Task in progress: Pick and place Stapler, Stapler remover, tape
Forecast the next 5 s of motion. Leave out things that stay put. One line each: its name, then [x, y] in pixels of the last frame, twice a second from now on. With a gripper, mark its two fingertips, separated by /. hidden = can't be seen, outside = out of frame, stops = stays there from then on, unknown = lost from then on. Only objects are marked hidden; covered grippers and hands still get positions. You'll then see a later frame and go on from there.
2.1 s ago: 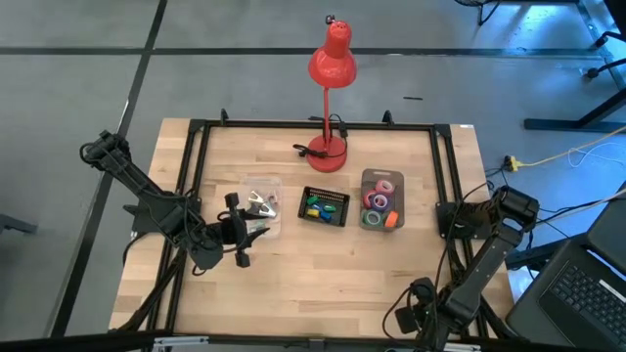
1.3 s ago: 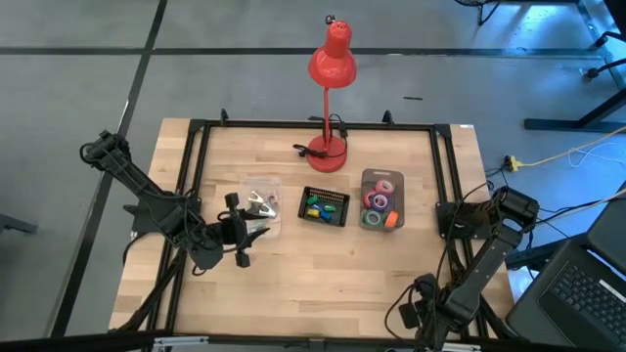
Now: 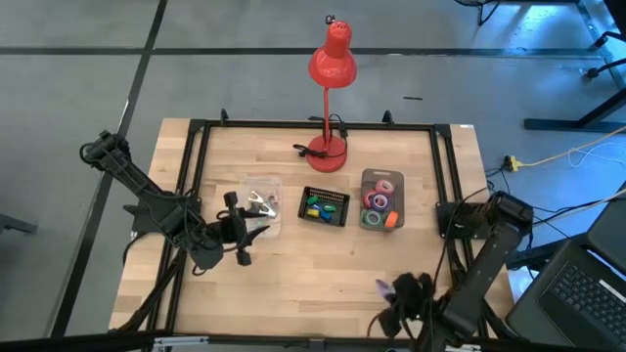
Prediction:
small purple staple remover: [384, 288] [341, 277] [329, 268] [316, 259] [310, 251] [294, 233] [270, 209] [269, 217] [268, 224] stops
robot's left gripper: [268, 215]/[270, 224] [290, 214]/[292, 223] [323, 249]/[320, 259] [324, 251]/[322, 259] [323, 253]/[322, 255] [297, 217]/[297, 219] [264, 194]/[264, 195] [262, 214]/[262, 217] [269, 201]/[268, 217] [246, 197]/[241, 216] [233, 188]/[228, 207]
robot's right gripper: [388, 296]/[389, 296] [349, 285]/[349, 285] [332, 272]/[332, 271] [322, 264]/[322, 264] [324, 265]/[324, 264] [382, 263]/[385, 260] [385, 265]/[387, 262] [385, 265]/[387, 262] [382, 262]/[384, 258] [370, 244]/[373, 241] [367, 240]/[369, 236]

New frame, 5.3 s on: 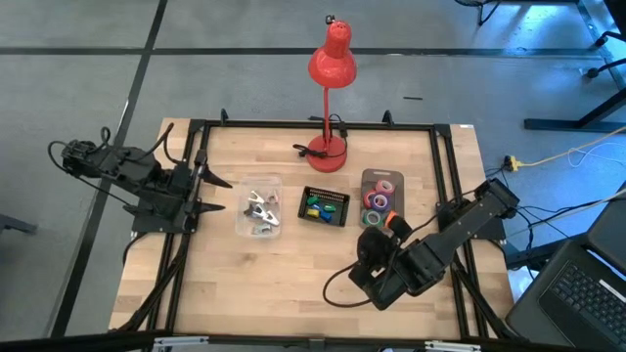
robot's left gripper: [233, 188]/[228, 207] [234, 188]/[229, 207] [244, 187]/[241, 204] [245, 199]/[240, 215] stops
robot's right gripper: [361, 244]/[364, 241] [351, 251]/[354, 248] [348, 253]/[351, 250] [348, 254]/[350, 251] [347, 254]/[350, 251] [347, 254]/[350, 251] [357, 165]/[361, 163] [382, 165]/[386, 164] [400, 161]/[404, 159] [406, 157]/[409, 155] [404, 171]/[405, 168]

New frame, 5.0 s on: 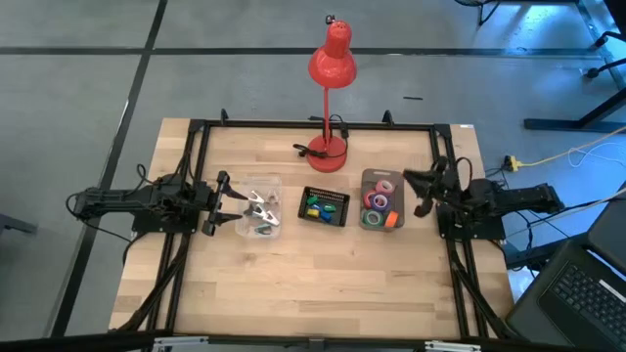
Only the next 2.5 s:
robot's right gripper: [404, 171]/[405, 168] [395, 193]/[395, 190] [398, 176]/[399, 173] stops

